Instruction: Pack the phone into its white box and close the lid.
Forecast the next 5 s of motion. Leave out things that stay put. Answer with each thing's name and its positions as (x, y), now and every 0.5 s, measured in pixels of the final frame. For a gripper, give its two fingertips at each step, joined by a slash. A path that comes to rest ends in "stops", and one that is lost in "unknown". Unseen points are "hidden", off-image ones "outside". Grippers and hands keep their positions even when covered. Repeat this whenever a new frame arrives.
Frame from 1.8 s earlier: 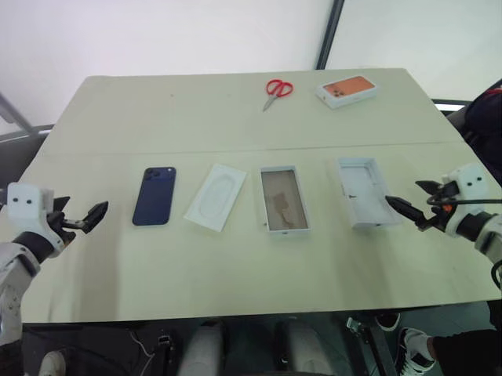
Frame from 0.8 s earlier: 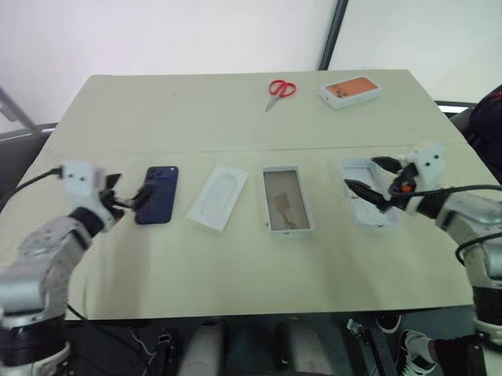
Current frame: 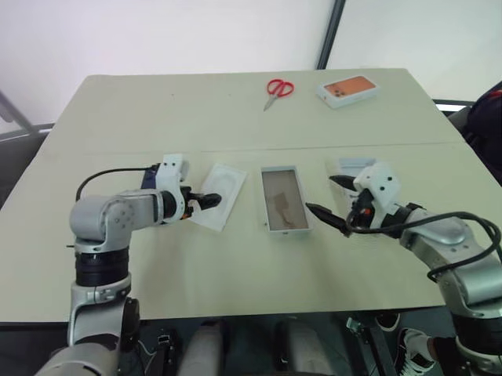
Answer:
white insert tray: (217, 197) (218, 197) (203, 188) (244, 170) (263, 170) (269, 180) (281, 186) (283, 191) (285, 197) (283, 196) (281, 197)
left gripper: (221, 197)/(202, 197) (207, 201)/(201, 206) (189, 193)/(187, 196) (227, 177)/(225, 180) (246, 176)/(244, 179) (254, 183)/(252, 186) (263, 187)/(259, 190) (256, 189)/(242, 190) (249, 190)/(226, 190) (226, 214)/(207, 199) (221, 226)/(203, 204)
right gripper: (305, 204)/(329, 177) (304, 207)/(328, 180) (297, 209)/(320, 181) (319, 208)/(343, 179) (328, 210)/(350, 179) (314, 221)/(332, 188) (295, 229)/(308, 198) (298, 210)/(306, 191) (301, 190)/(304, 184) (284, 185)/(286, 182) (277, 191)/(279, 188)

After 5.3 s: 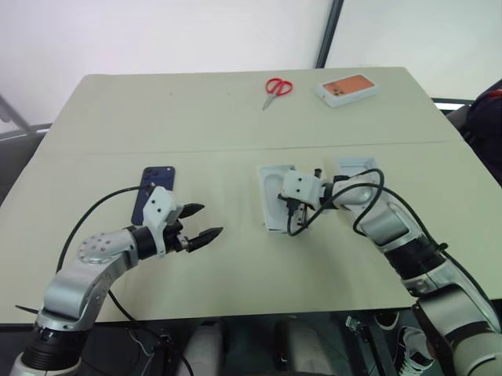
dark blue phone: (155, 196) (155, 196) (155, 196) (155, 196) (155, 196) (155, 196) (155, 196) (155, 196) (155, 196) (157, 195) (167, 194)
white insert tray: (280, 197) (283, 197) (289, 196) (288, 197) (283, 202) (279, 208) stops
white box base: (285, 201) (286, 200) (290, 199) (289, 199) (284, 204) (279, 209) stops
left gripper: (224, 227)/(206, 206) (223, 227)/(205, 206) (222, 228)/(204, 206) (223, 227)/(204, 206) (222, 227)/(203, 206) (221, 227)/(202, 207) (216, 227)/(196, 207) (192, 202)/(168, 190) (154, 190)/(135, 193) (157, 196)/(140, 205) (176, 197)/(157, 206)
right gripper: (277, 197)/(278, 195) (284, 197)/(285, 195) (292, 200)/(293, 198) (280, 200)/(281, 198) (275, 216)/(276, 213) (271, 229)/(272, 227) (271, 227)/(272, 225) (253, 196)/(254, 194) (213, 200)/(213, 198) (193, 207)/(193, 205) (191, 209)/(192, 207)

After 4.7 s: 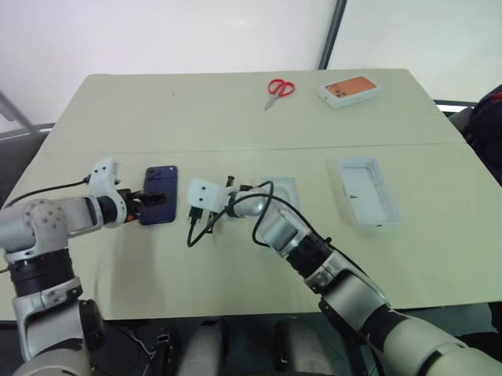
dark blue phone: (158, 195) (173, 193) (176, 191) (179, 188) (180, 186) (182, 184) (204, 180) (241, 184) (266, 200) (278, 209) (281, 212)
left gripper: (166, 197)/(146, 206) (182, 197)/(164, 205) (188, 192)/(169, 203) (194, 187)/(175, 200) (190, 187)/(177, 198) (185, 188)/(179, 194) (203, 187)/(200, 192) (238, 192)/(235, 197) (265, 207)/(261, 210) (282, 211)/(275, 216) (271, 212)/(264, 216)
right gripper: (190, 208)/(191, 206) (191, 210)/(192, 208) (192, 211)/(193, 208) (192, 211)/(193, 209) (195, 211)/(195, 209) (204, 206)/(204, 204) (238, 200)/(238, 198) (287, 196)/(288, 194) (310, 195)/(311, 193) stops

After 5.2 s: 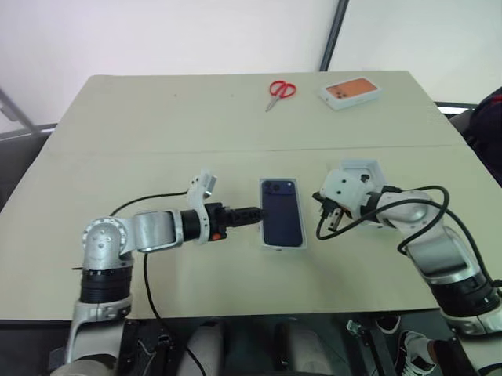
dark blue phone: (282, 213) (282, 213) (282, 213) (297, 209) (304, 206) stops
white insert tray: (282, 213) (282, 213) (282, 213) (297, 209) (304, 206) stops
white box base: (282, 215) (282, 215) (282, 215) (297, 210) (304, 208) stops
white box lid with blue phone picture: (368, 193) (368, 193) (368, 193) (368, 193) (368, 193) (368, 193) (369, 193) (373, 195) (351, 169) (249, 183) (270, 193)
left gripper: (267, 213)/(259, 216) (224, 211)/(222, 211) (260, 225)/(258, 223) (276, 219)/(274, 218) (285, 217)/(283, 217) (285, 214)/(283, 213) (277, 204)/(274, 203) (259, 204)/(257, 203) (249, 197)/(247, 196) (226, 177)/(224, 176) (234, 182)/(231, 181)
right gripper: (311, 197)/(313, 194) (309, 203)/(310, 201) (304, 211)/(304, 209) (317, 210)/(318, 208) (325, 209)/(326, 206) (332, 204)/(333, 202) (346, 185)/(350, 183) (342, 199)/(350, 192) (332, 174)/(339, 171) (242, 190)/(247, 190) (260, 189)/(267, 189)

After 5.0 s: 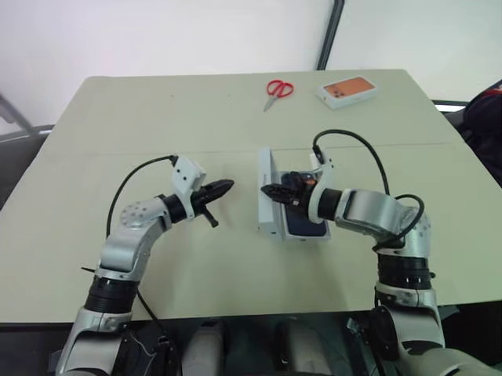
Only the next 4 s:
white box lid with blue phone picture: (270, 193) (283, 194) (296, 198) (304, 202) (306, 201) (309, 201) (310, 204) stops
left gripper: (234, 182)/(231, 181) (275, 182)/(272, 181) (274, 193)/(271, 192) (261, 204)/(259, 202) (282, 205)/(280, 204) (285, 201)/(283, 200) (287, 203)/(285, 202) (283, 162)/(281, 161) (299, 183)/(297, 182)
right gripper: (260, 189)/(267, 189) (308, 166)/(314, 167) (321, 177)/(324, 177) (331, 194)/(333, 192) (327, 198)/(329, 196) (330, 200)/(332, 197) (329, 206)/(331, 204) (340, 191)/(343, 189) (326, 223)/(328, 221)

